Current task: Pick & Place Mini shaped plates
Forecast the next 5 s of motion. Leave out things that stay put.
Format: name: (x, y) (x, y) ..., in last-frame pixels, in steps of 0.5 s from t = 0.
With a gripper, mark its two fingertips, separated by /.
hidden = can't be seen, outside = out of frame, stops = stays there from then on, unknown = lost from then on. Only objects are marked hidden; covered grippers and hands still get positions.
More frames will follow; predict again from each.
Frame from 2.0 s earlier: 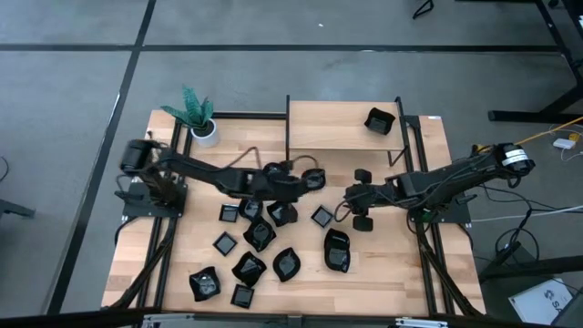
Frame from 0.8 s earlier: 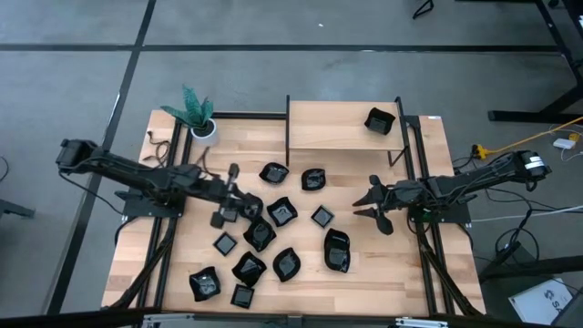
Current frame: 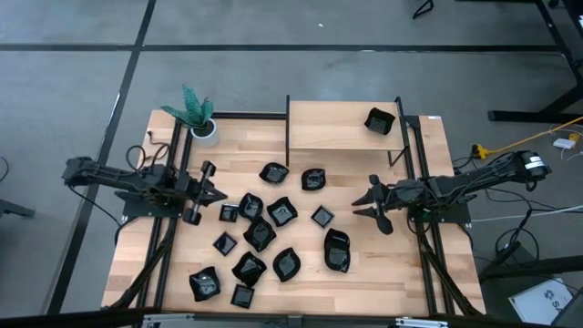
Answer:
robot's left gripper: (227, 196)/(227, 196) (224, 195)/(224, 195) (229, 196)/(228, 196) (229, 197)/(229, 197) (229, 197)/(229, 197) (230, 187)/(230, 188) (230, 186)/(230, 187) (230, 186)/(230, 187) (230, 180)/(230, 181) (227, 164)/(227, 164) (226, 155)/(226, 155)
robot's right gripper: (353, 213)/(352, 206) (350, 211)/(349, 204) (343, 232)/(341, 224) (343, 245)/(340, 237) (353, 263)/(351, 255) (358, 272)/(357, 264) (355, 264)/(354, 256) (356, 258)/(357, 251) (354, 260)/(356, 253) (350, 256)/(353, 249) (349, 256)/(352, 250)

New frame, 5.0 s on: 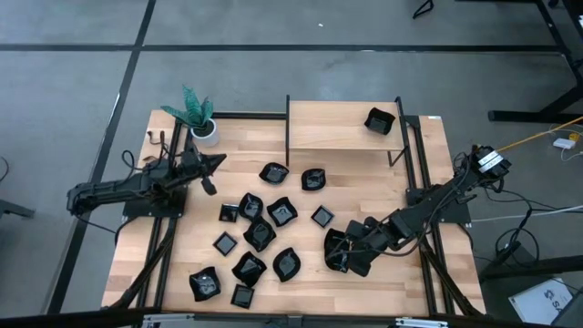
black wavy mini plate: (338, 259) (336, 259) (336, 259) (338, 261) (339, 263) (340, 261) (324, 231) (321, 184) (317, 138) (313, 122) (308, 123)
black wavy mini plate: (337, 241) (337, 241) (337, 241) (334, 242) (332, 242) (322, 234) stops
robot's right gripper: (349, 256)/(352, 250) (346, 257)/(349, 251) (347, 257)/(351, 251) (347, 257)/(350, 251) (348, 255)/(348, 254) (345, 250)/(345, 250) (326, 221)/(326, 221) (313, 169)/(313, 169) (323, 123)/(324, 123) (324, 117)/(325, 117) (319, 121)/(319, 120)

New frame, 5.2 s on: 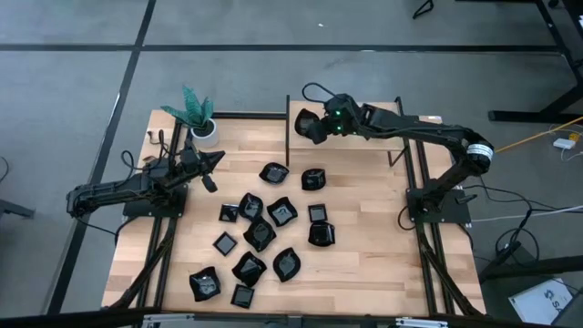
robot's right gripper: (318, 122)/(319, 122) (316, 124)/(318, 123) (315, 124)/(318, 121) (306, 136)/(309, 132) (307, 168)/(308, 162) (312, 186)/(312, 181) (316, 192)/(317, 187) stops

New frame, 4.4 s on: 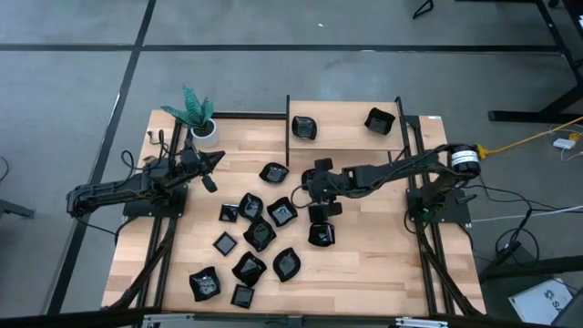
black wavy mini plate: (313, 179) (313, 179) (313, 179) (311, 184) (314, 185) (318, 176) (307, 143) (305, 128) (305, 122) stops
robot's right gripper: (314, 192)/(312, 183) (316, 192)/(315, 186) (315, 190)/(315, 190) (310, 195)/(310, 195) (316, 196)/(316, 195) (320, 187)/(320, 187) (306, 159)/(306, 159) (303, 130)/(303, 130) (301, 127)/(301, 127) (308, 138)/(308, 138) (311, 133)/(311, 133)

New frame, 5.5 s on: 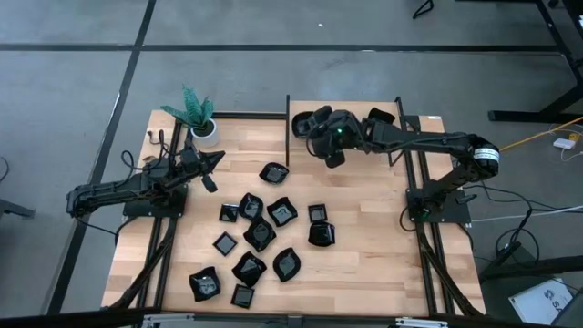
robot's right gripper: (310, 135)/(310, 134) (311, 135)/(310, 129) (320, 117)/(322, 111) (310, 130)/(311, 127) (307, 140)/(307, 133) (305, 142)/(305, 135) (302, 141)/(302, 135) (301, 140)/(301, 136) (301, 137)/(301, 136) (309, 136)/(309, 135) (314, 141)/(314, 140)

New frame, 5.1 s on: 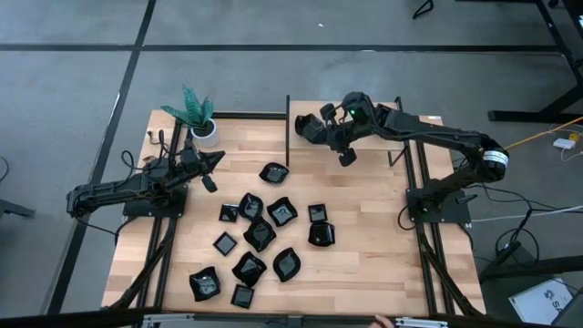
robot's right gripper: (314, 141)/(314, 140) (310, 139)/(310, 138) (309, 137)/(309, 135) (309, 139)/(308, 134) (318, 119)/(319, 114) (325, 118)/(326, 117) (324, 120)/(324, 120) (319, 118)/(319, 117) (309, 111)/(309, 111) (301, 137)/(301, 136) (301, 143)/(301, 135)

